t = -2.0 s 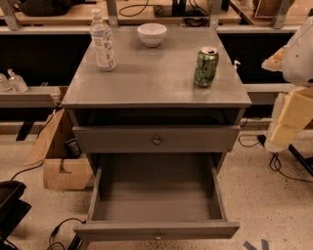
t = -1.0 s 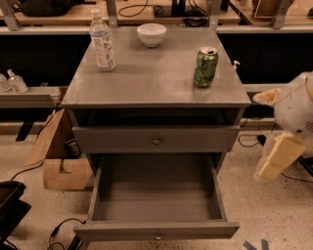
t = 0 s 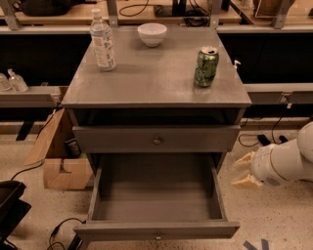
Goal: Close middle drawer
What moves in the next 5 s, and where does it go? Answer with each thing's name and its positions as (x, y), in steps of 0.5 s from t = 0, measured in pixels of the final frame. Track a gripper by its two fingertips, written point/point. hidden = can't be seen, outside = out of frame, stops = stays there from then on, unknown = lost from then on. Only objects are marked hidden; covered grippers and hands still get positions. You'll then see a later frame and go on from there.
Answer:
robot gripper: (233, 166)/(231, 184) (233, 168)/(232, 178) (227, 188)/(226, 194) (218, 215)/(217, 221) (206, 248)/(206, 248) (199, 248)/(199, 248) (192, 243)/(192, 248) (190, 239)/(189, 244) (190, 235)/(189, 241) (189, 243)/(189, 248) (188, 243)/(187, 247)

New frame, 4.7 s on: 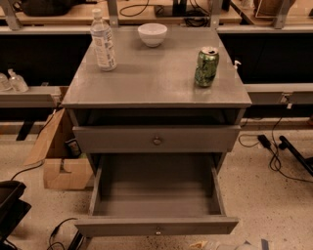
gray drawer with round knob: (157, 194) (157, 194) (157, 194) (157, 187) (157, 183) (156, 177) (156, 171) (157, 168) (157, 166) (157, 164) (157, 163)
robot gripper: (189, 246)/(189, 248) (187, 241)/(187, 245) (185, 235)/(185, 240) (187, 225)/(186, 230) (186, 215)/(186, 219) (187, 204)/(186, 208) (188, 196)/(187, 200) (189, 190)/(188, 194) (190, 186)/(189, 190) (190, 182)/(190, 190) (190, 179)/(189, 199)

